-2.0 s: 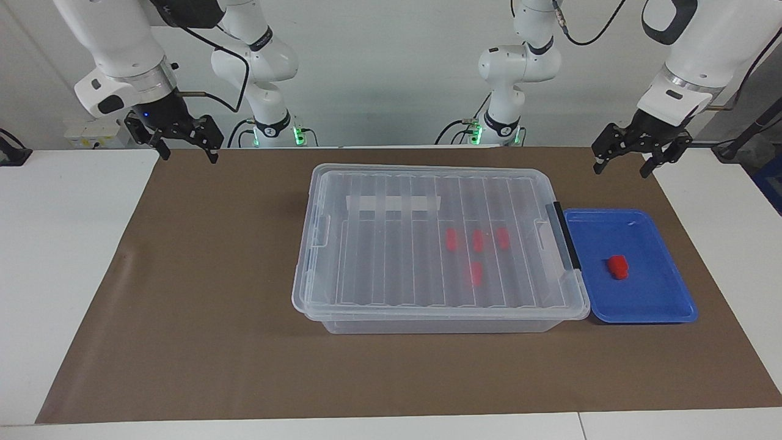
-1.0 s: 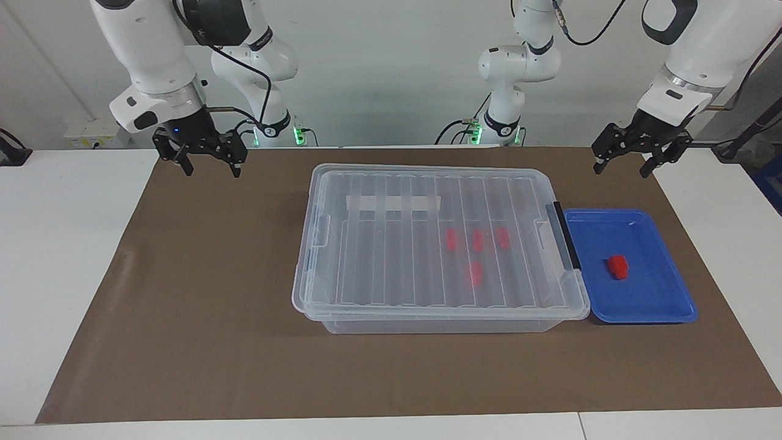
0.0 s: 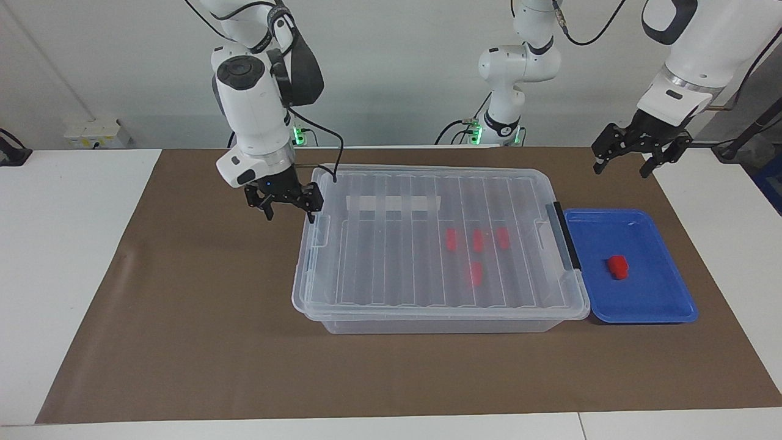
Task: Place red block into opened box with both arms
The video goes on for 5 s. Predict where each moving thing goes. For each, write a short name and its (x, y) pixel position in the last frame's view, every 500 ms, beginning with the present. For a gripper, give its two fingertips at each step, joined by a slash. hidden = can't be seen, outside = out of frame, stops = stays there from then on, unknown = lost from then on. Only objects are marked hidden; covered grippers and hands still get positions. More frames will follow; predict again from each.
clear plastic lid: (436, 240) (436, 240) (436, 240) (436, 240) (420, 238) (396, 238) (371, 238) (348, 236) (337, 235) stops
robot's left gripper: (601, 170)/(644, 173) (601, 170)/(644, 173) (601, 170)/(644, 173) (601, 170)/(644, 173) (601, 170)/(644, 173) (600, 170)/(643, 173) (603, 168)/(644, 170) (629, 198)/(673, 197) (633, 252)/(673, 250) (617, 262)/(650, 259) (608, 261)/(640, 257)
robot's right gripper: (272, 217)/(310, 220) (280, 224)/(318, 227) (281, 225)/(318, 227) (277, 226)/(314, 228) (258, 232)/(296, 232) (234, 237)/(273, 234) (212, 239)/(251, 234) (187, 236)/(227, 228) (179, 235)/(219, 226) (180, 225)/(221, 217) (184, 188)/(228, 187)

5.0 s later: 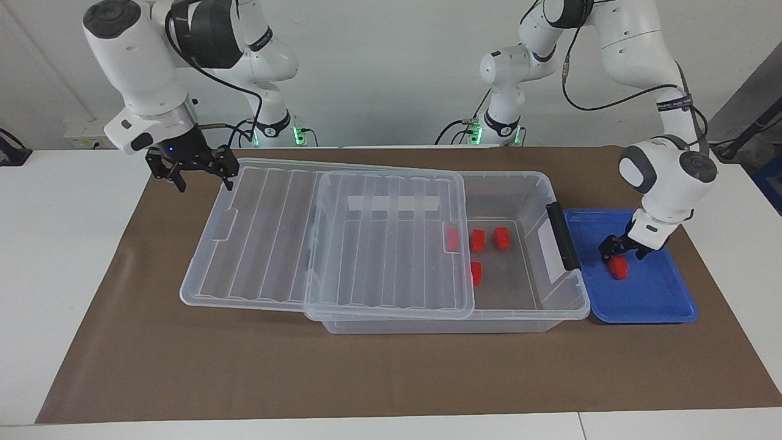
red block: (618, 266) (618, 266) (619, 266) (634, 253) (593, 241) (523, 255) (522, 265) (515, 276) (513, 287) stops
robot's left gripper: (608, 261)/(640, 257) (604, 263)/(634, 259) (610, 264)/(621, 263) (629, 250)/(642, 249) (584, 235)/(597, 231) (509, 252)/(521, 249) (511, 263)/(523, 261) (506, 277)/(517, 274) (503, 284)/(515, 282) (505, 291)/(516, 289) (504, 291)/(517, 289)
robot's right gripper: (185, 189)/(229, 188) (162, 161)/(208, 164) (160, 160)/(205, 163) (165, 158)/(209, 161) (165, 158)/(210, 161) (165, 158)/(210, 161) (166, 158)/(211, 161) (166, 158)/(211, 161) (166, 158)/(211, 161) (166, 158)/(211, 161) (173, 172)/(204, 174)

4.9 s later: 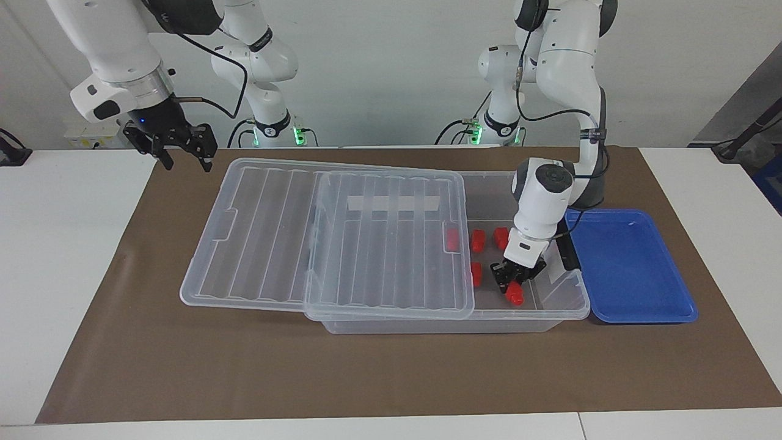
clear plastic lid: (337, 235) (337, 235) (337, 235) (337, 235) (337, 235) (342, 236) (359, 236) (371, 237) (381, 237) (406, 237) (428, 237)
robot's left gripper: (505, 291)/(516, 289) (500, 291)/(523, 286) (505, 287)/(529, 282) (520, 257)/(550, 249) (549, 231)/(587, 223) (610, 214)/(653, 215) (605, 209)/(648, 214) (621, 193)/(666, 198) (605, 191)/(648, 197) (599, 191)/(643, 198) (596, 175)/(641, 183)
robot's right gripper: (171, 166)/(207, 168) (183, 198)/(186, 199) (172, 240)/(173, 240) (174, 277)/(175, 277) (175, 286)/(176, 286) (186, 285)/(186, 285) (210, 282)/(210, 282) (226, 271)/(227, 271) (242, 255)/(242, 255) (271, 249)/(271, 249) (294, 242)/(294, 242)

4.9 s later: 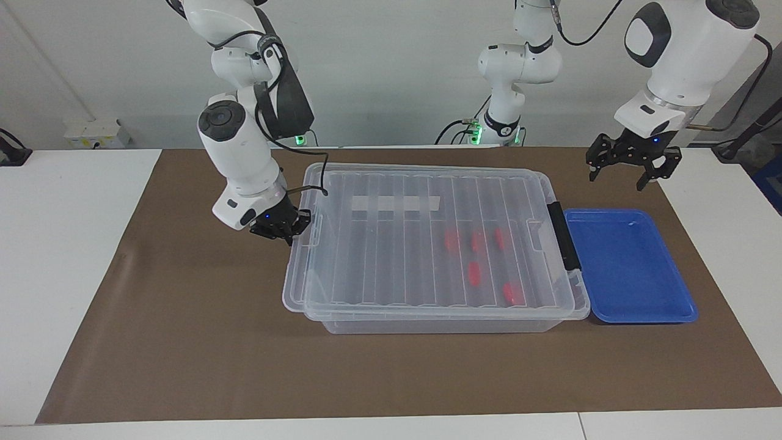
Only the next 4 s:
robot's right gripper: (291, 243)/(292, 243) (301, 240)/(301, 240) (301, 240)/(301, 240) (295, 228)/(295, 228) (251, 212)/(253, 213) (195, 186)/(223, 190) (166, 153)/(210, 160) stops

